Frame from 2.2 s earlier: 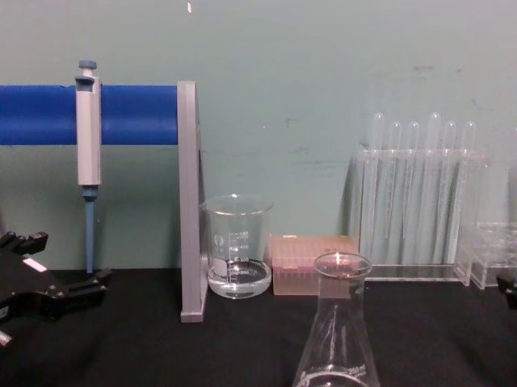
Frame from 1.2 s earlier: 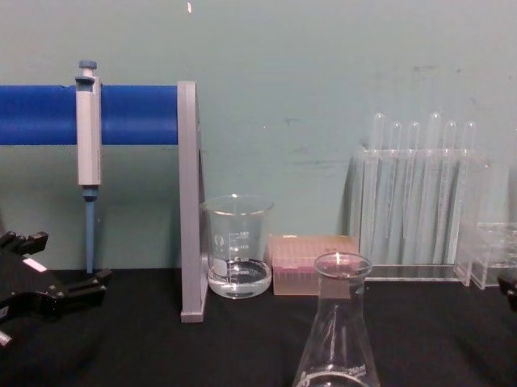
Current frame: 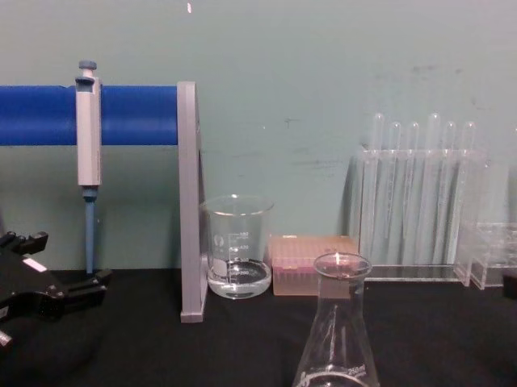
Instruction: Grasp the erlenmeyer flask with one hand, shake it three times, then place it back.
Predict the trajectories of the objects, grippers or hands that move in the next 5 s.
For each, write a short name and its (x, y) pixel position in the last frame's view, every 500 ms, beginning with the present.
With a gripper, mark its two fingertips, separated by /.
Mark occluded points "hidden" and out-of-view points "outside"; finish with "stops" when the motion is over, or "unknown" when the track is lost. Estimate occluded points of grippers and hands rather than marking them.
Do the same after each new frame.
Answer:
robot's right gripper: (507, 282)/outside (456, 289)/(492, 253) (412, 301)/(442, 264) (367, 307)/(396, 271) (334, 313)/(363, 275) (321, 312)/(350, 275) (317, 313)/(346, 276) (316, 314)/(346, 276) (316, 314)/(346, 276) (316, 313)/(346, 275) (320, 305)/(340, 281)

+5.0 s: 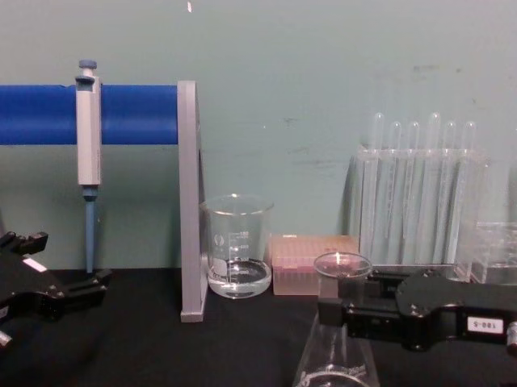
glass erlenmeyer flask: (338, 355) (338, 355) (341, 342) (352, 311) (394, 235) (425, 195) (434, 190) (402, 195) (345, 205) (330, 208) (419, 190)
robot's right gripper: (320, 305)/(340, 281) (324, 301)/(337, 284) (324, 301)/(337, 284) (343, 255)/(359, 242) (387, 169)/(409, 163) (428, 127)/(457, 122) (430, 131)/(459, 125) (404, 135)/(431, 127) (317, 149)/(341, 137) (308, 148)/(332, 136) (423, 131)/(451, 123)

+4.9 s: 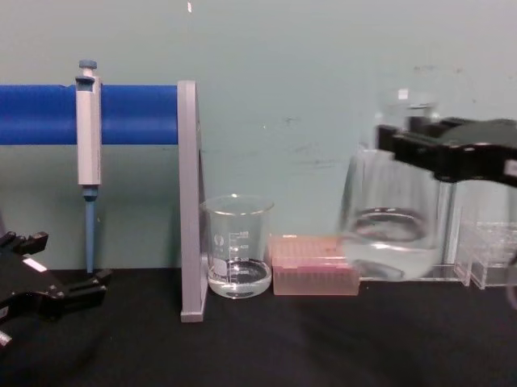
glass erlenmeyer flask: (394, 191) (515, 185) (449, 191) (382, 197) (352, 199) (438, 193) (486, 197) (428, 206) (380, 216) (340, 227) (337, 251)
robot's right gripper: (389, 133)/(416, 124) outside (503, 138)/outside (371, 137)/(397, 127) (333, 141)/(358, 130) (430, 137)/(458, 128) (511, 142)/outside (443, 151)/(471, 143) (348, 157)/(371, 150) (333, 165)/(355, 156) (326, 191)/(346, 179)

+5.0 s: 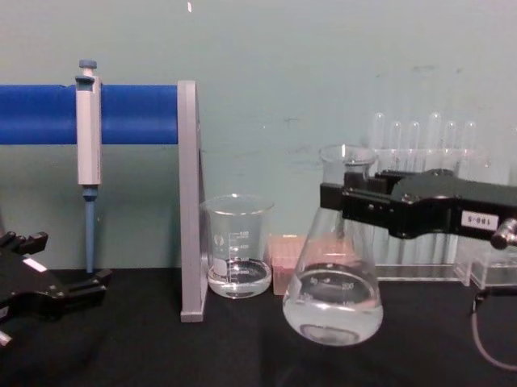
glass erlenmeyer flask: (337, 251) (338, 283) (339, 312) (337, 329) (335, 338) (334, 343) (334, 347) stops
robot's right gripper: (326, 191)/(346, 179) (328, 223)/(346, 209) (328, 260)/(345, 245) (324, 272)/(341, 257) (321, 280)/(338, 265) (320, 286)/(336, 270) (321, 291)/(337, 275) (321, 291)/(337, 275) (320, 291)/(338, 273) (312, 300)/(347, 266) (312, 301)/(348, 266)

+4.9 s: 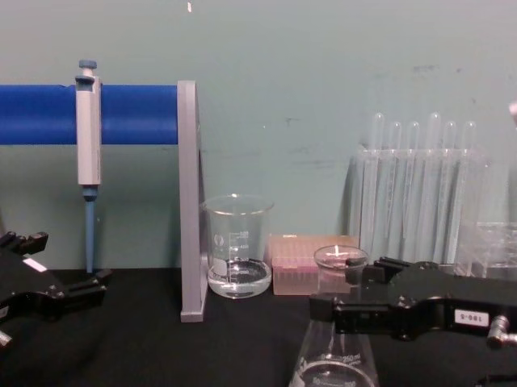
robot's right gripper: (312, 301)/(348, 266) (313, 303)/(349, 268) (330, 322)/(364, 284) (400, 316)/(433, 284) (434, 237)/(482, 216) (432, 203)/(491, 183) (445, 242)/(504, 224) (440, 270)/(497, 252) stops

